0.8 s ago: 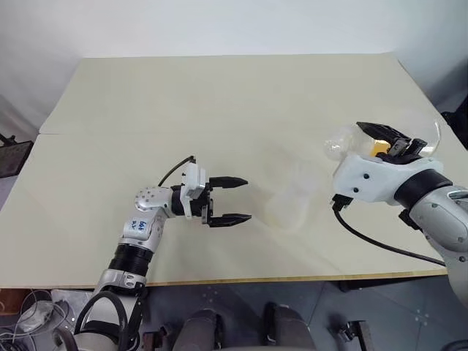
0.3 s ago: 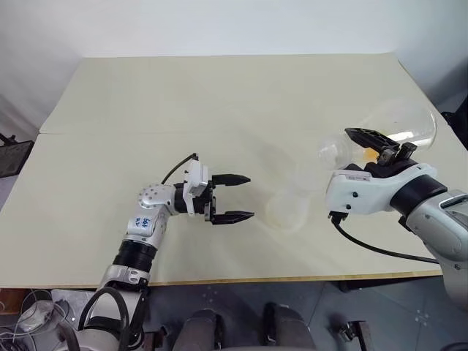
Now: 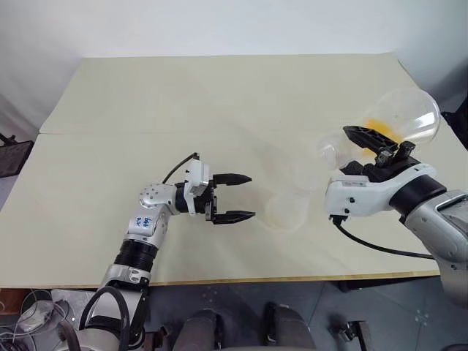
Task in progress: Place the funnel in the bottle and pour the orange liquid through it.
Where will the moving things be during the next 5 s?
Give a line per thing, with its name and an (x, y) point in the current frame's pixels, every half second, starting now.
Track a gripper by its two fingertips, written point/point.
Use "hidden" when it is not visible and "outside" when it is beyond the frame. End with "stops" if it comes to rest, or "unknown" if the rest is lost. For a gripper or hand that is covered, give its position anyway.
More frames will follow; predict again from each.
large clear conical flask: (390, 126) (388, 121) (386, 118) (386, 117) (385, 115) (383, 115) (380, 118) (384, 110) (381, 108) (395, 123) (409, 138)
right gripper: (343, 127)/(339, 158) (338, 129)/(335, 159) (336, 129)/(333, 158) (334, 130)/(333, 158) (333, 131)/(332, 158) (331, 132)/(332, 159) (328, 136)/(330, 162) (331, 131)/(332, 158) (328, 131)/(329, 157) (354, 131)/(362, 149) (380, 132)/(396, 142)

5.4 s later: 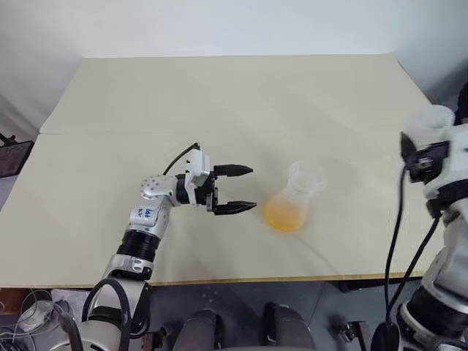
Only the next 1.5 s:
large clear conical flask: (420, 151) (421, 172) (422, 178) (423, 178)
left gripper: (253, 170)/(257, 204) (243, 174)/(248, 208) (240, 172)/(246, 204) (226, 167)/(235, 195)
right gripper: (401, 132)/(423, 135) (415, 147)/(441, 150) (430, 137)/(460, 153) (372, 185)/(404, 166)

